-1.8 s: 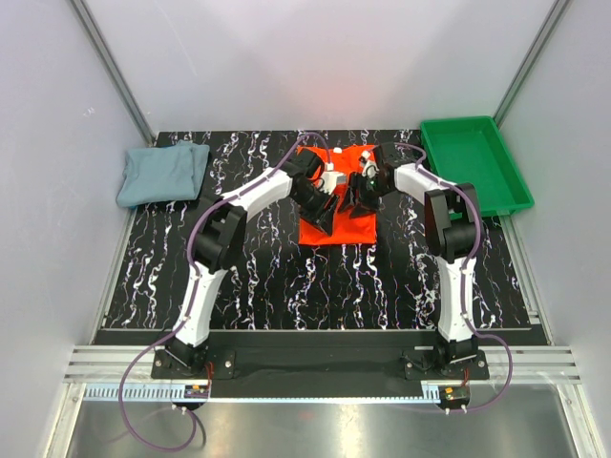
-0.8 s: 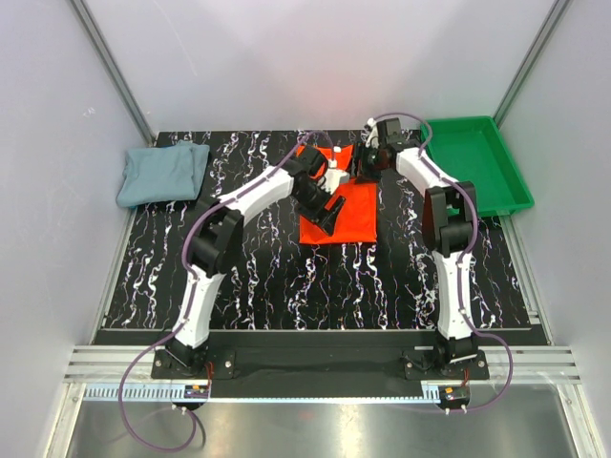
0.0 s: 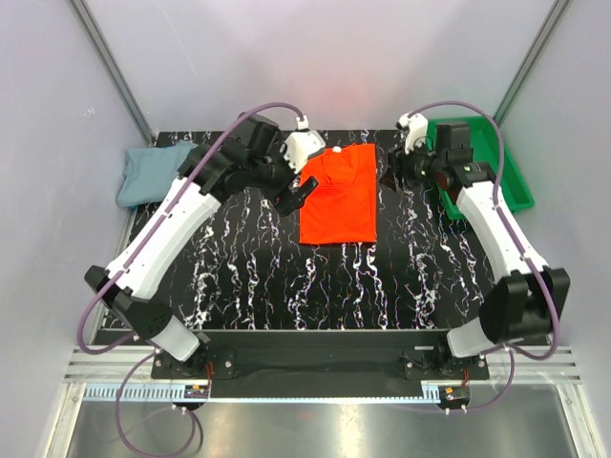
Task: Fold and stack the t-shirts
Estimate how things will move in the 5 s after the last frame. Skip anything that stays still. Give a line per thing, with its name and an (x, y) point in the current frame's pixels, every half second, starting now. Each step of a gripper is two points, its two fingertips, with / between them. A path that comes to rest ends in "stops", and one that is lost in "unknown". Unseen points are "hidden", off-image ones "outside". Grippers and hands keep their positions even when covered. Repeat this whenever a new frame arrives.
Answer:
orange t-shirt: (337, 194) (337, 194) (337, 194) (337, 194) (337, 194) (336, 194) (334, 194) (328, 198) (323, 207) stops
robot's left gripper: (283, 176)/(303, 205) (289, 235)/(302, 249) (292, 231)/(302, 244) (299, 234)/(308, 242) (297, 237)/(306, 242) (302, 239)/(305, 240) (303, 239)/(303, 239) (299, 225)/(299, 225) (293, 242)/(293, 242) stops
robot's right gripper: (380, 181)/(392, 174) (362, 253)/(367, 241) (361, 244)/(365, 234) (362, 246)/(365, 238) (362, 244)/(363, 242) (361, 239)/(361, 239) (361, 233)/(361, 233) (365, 219)/(367, 216) (359, 252)/(363, 244) (353, 262)/(355, 259) (354, 253)/(354, 253)

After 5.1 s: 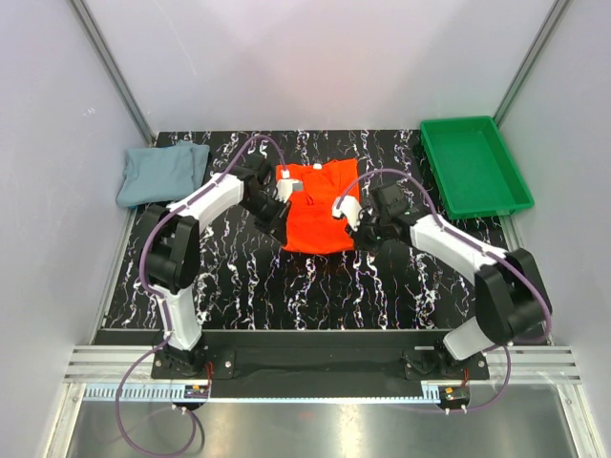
orange t-shirt: (320, 207) (323, 212) (325, 219) (328, 219) (330, 195) (332, 184) (335, 177) (336, 175) (336, 175) (335, 172) (328, 167)
robot's left gripper: (286, 244)/(286, 244) (283, 243)/(283, 243) (295, 197)/(295, 197) (299, 196)/(299, 196) (305, 174)/(308, 176) (303, 156)/(303, 156) (296, 154)/(310, 161) (301, 161)/(315, 168) (308, 168)/(313, 170) (310, 161)/(310, 161) (301, 147)/(301, 147)
robot's right gripper: (355, 247)/(355, 247) (362, 241)/(362, 241) (362, 228)/(362, 228) (368, 210)/(368, 210) (363, 184)/(363, 184) (362, 169)/(362, 169) (358, 155)/(364, 151) (358, 164)/(369, 158) (358, 156)/(369, 150) (355, 159)/(365, 153) (351, 159)/(362, 153)

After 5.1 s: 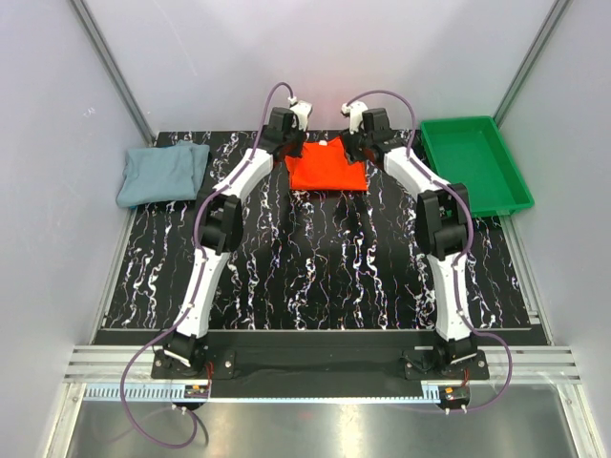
orange t-shirt: (327, 166) (325, 169) (323, 176) (321, 180) (322, 183) (322, 184) (317, 186) (243, 167) (204, 179) (180, 175) (171, 171)
robot's left gripper: (300, 147)/(300, 147) (298, 150)/(298, 150) (279, 170)/(297, 176) (276, 184)/(295, 182) (279, 187)/(295, 181) (296, 183)/(301, 181) (296, 182)/(296, 182) (231, 148)/(231, 148) (177, 153)/(177, 153) (159, 156)/(159, 156) (143, 143)/(143, 143)
robot's right gripper: (346, 156)/(358, 150) (329, 173)/(340, 170) (327, 182)/(338, 180) (326, 187)/(337, 184) (327, 189)/(338, 187) (327, 191)/(338, 188) (327, 191)/(339, 187) (355, 166)/(368, 163) (355, 183)/(369, 180) stops

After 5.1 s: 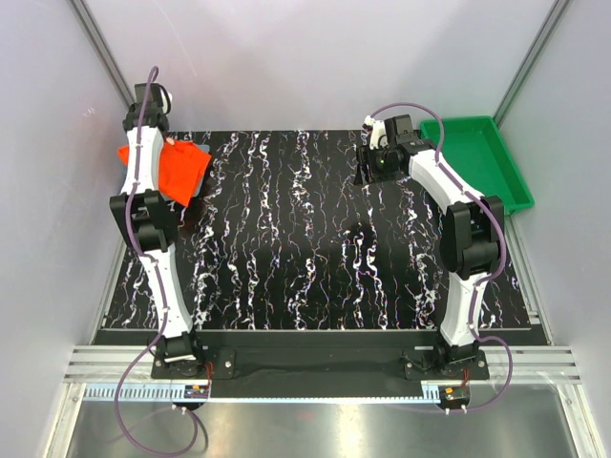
orange t-shirt: (169, 170) (162, 170) (163, 171) (160, 171) (157, 169) (155, 169) (153, 168) (153, 168) (156, 167) (163, 166) (167, 169)
robot's left gripper: (139, 145)/(139, 145) (129, 155)/(129, 155) (137, 171)/(137, 171) (123, 164)/(144, 172) (173, 141)/(197, 150) (175, 163)/(195, 173) (180, 169)/(185, 172) (184, 171)/(184, 171) (192, 170)/(192, 170) (194, 162)/(207, 171) (156, 142)/(176, 149)

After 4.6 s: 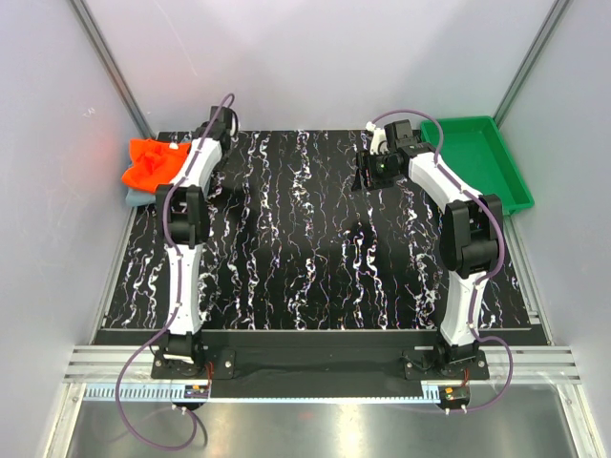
robot's left gripper: (191, 157)/(208, 167) (141, 148)/(162, 155) (135, 181)/(154, 188) (136, 189)/(157, 195) (164, 157)/(167, 158) (147, 163)/(161, 167) (142, 165)/(154, 168) (147, 170)/(147, 170) (144, 160)/(144, 160) (138, 152)/(139, 152) (131, 148)/(155, 149)
robot's right gripper: (353, 190)/(366, 189) (352, 192)/(365, 191) (353, 189)/(366, 187) (353, 189)/(366, 187) (353, 189)/(366, 187) (355, 193)/(368, 190) (358, 191)/(372, 187) (360, 196)/(374, 191) (353, 201)/(367, 194) (351, 202)/(365, 194) (349, 204)/(362, 196)

